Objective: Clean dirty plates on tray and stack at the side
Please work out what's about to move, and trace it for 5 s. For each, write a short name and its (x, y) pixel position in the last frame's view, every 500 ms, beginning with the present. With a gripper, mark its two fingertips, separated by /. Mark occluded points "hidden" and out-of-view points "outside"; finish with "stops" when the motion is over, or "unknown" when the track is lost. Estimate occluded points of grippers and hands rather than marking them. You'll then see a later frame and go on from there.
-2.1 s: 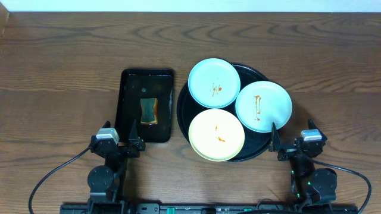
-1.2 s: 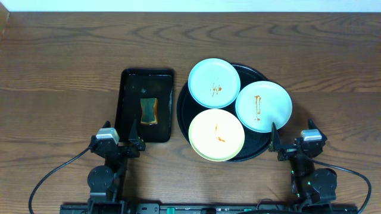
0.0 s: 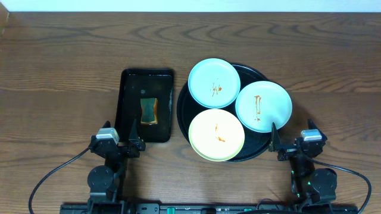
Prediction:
robot's left gripper: (109, 123)/(135, 121) (109, 123)/(135, 121) (109, 123)/(135, 121) (111, 131)/(137, 128) (108, 121)/(136, 116) (118, 112)/(144, 107) (136, 104)/(155, 103) (148, 113)/(150, 113) (143, 98)/(144, 98) (145, 108)/(147, 108) (147, 112)/(148, 112)
robot's right gripper: (274, 123)/(307, 120) (274, 123)/(307, 120) (274, 123)/(307, 120) (272, 123)/(302, 122) (257, 118)/(285, 116) (247, 120)/(267, 120) (239, 126)/(260, 126) (240, 126)/(260, 126) (240, 125)/(261, 126) (240, 125)/(261, 126) (239, 127)/(258, 128)

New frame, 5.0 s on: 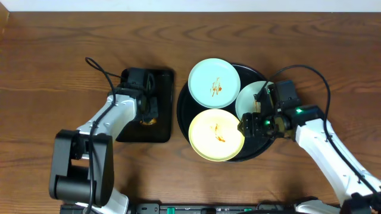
green and orange sponge: (148, 112) (144, 89) (138, 71) (136, 62) (132, 51) (131, 49) (131, 50) (133, 53) (135, 57) (138, 66) (143, 84)
robot's left gripper: (147, 112)/(148, 112) (142, 89)/(143, 89) (135, 73)/(137, 73) (132, 64)/(134, 64) (130, 52)/(132, 52) (127, 46)/(130, 46) (129, 53)/(131, 53) (132, 60)/(133, 60) (132, 61)/(134, 61) (132, 64)/(135, 64) (140, 86)/(143, 86)
robot's right gripper: (239, 127)/(259, 128) (238, 133)/(251, 134) (241, 134)/(243, 134) (239, 134)/(239, 134) stops

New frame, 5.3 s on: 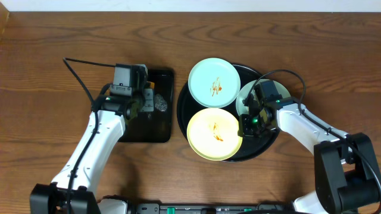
green and orange sponge: (146, 95) (146, 105) (160, 106) (211, 113) (228, 136) (210, 122) (179, 112) (159, 107) (149, 105) stops
yellow plate: (215, 134) (215, 134) (215, 134) (215, 134) (215, 134) (213, 133) (214, 133) (219, 127) (222, 119) (227, 102) (229, 102)
robot's left gripper: (143, 96)/(145, 96) (142, 106)/(144, 106) (159, 106)/(160, 106) (211, 113)/(212, 113) (227, 136)/(228, 136) (205, 122)/(206, 122) (179, 111)/(180, 111) (147, 102)/(148, 101) (144, 104)/(145, 104) stops
robot's right gripper: (239, 133)/(239, 133) (239, 133)/(239, 133) (239, 133)/(239, 133) (239, 133)/(239, 133) (239, 133)/(239, 133) (238, 134)/(238, 134) (238, 133)/(238, 133) (249, 117)/(249, 117) (245, 109)/(245, 109) (249, 96)/(249, 96) (253, 95)/(253, 95)

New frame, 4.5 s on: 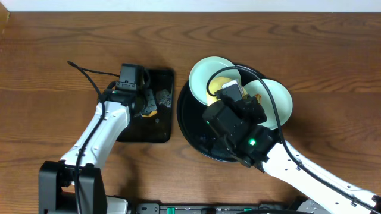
green and orange sponge: (149, 105) (149, 105) (149, 105) (149, 105) (149, 105) (149, 105) (149, 105) (149, 105) (151, 105) (168, 109) (194, 117)
yellow plate: (227, 102) (229, 102) (268, 90) (313, 97) (327, 105) (325, 107) stops
light blue plate: (264, 105) (264, 105) (264, 105) (264, 105) (264, 105) (264, 105) (264, 105) (264, 105) (254, 111) (238, 122) (225, 133)
robot's left gripper: (144, 104)/(146, 104) (144, 104)/(146, 104) (144, 104)/(146, 104) (145, 104)/(146, 104) (144, 105)/(146, 104) (144, 105)/(146, 104) (144, 105)/(146, 104) (144, 105)/(146, 105) (145, 105)/(146, 105) (161, 107)/(163, 107) (210, 123)/(211, 123)
robot's right gripper: (249, 96)/(249, 96) (253, 95)/(253, 95) (297, 92)/(297, 92) (351, 107)/(351, 107) (355, 118)/(355, 118) (321, 102)/(329, 110) (287, 107)/(295, 110) (283, 111)/(288, 112) (284, 118)/(284, 118) (260, 125)/(260, 125) (249, 134)/(249, 134)

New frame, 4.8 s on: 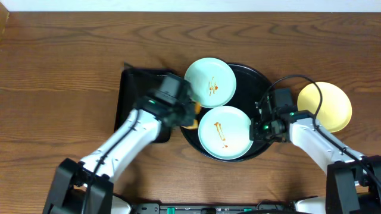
green and orange sponge: (191, 115) (197, 119) (204, 123) (210, 127) (187, 116) (159, 105) (145, 101) stops
light blue plate: (226, 133) (225, 133) (224, 133) (224, 133) (225, 129) (234, 117) (246, 106) (249, 102) (263, 98) (296, 95) (312, 97)
robot's left gripper: (191, 116)/(192, 116) (223, 131)/(224, 131) (220, 134)/(222, 134) (205, 128)/(206, 128) (185, 110)/(187, 110) (149, 100)/(150, 100) (138, 100)/(139, 99) stops
robot's right gripper: (251, 134)/(251, 134) (249, 134)/(249, 134) (249, 135)/(249, 135) (249, 135)/(249, 135) (249, 135)/(249, 135) (264, 110)/(264, 110) (270, 100)/(270, 100) (270, 90)/(270, 90) (276, 90)/(276, 90) (314, 97)/(314, 97) (353, 113)/(353, 113)

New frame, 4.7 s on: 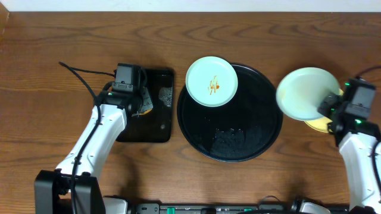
green and orange sponge: (144, 103) (144, 104) (144, 104) (143, 105) (143, 105) (146, 105) (160, 101) (174, 98) (206, 110) (223, 123) (200, 117)
light blue plate: (308, 94) (314, 98) (320, 103) (326, 108) stops
light blue plate: (212, 81) (212, 81) (212, 81) (212, 81) (212, 81) (212, 85) (212, 101) (212, 117) (213, 122) stops
robot's left gripper: (138, 102)/(140, 101) (138, 103)/(139, 103) (138, 104)/(139, 103) (138, 104)/(139, 104) (138, 105)/(139, 104) (138, 105)/(139, 105) (138, 105)/(139, 105) (166, 98)/(168, 98) (207, 111)/(208, 111) (221, 125)/(222, 125) (195, 118)/(197, 118)
robot's right gripper: (337, 104)/(337, 104) (355, 116)/(355, 116) (316, 89)/(334, 107) (271, 76)/(298, 80) (240, 77)/(257, 76) (234, 86)/(238, 86) (237, 101)/(237, 101) (239, 116)/(239, 116) (237, 120)/(237, 120) stops

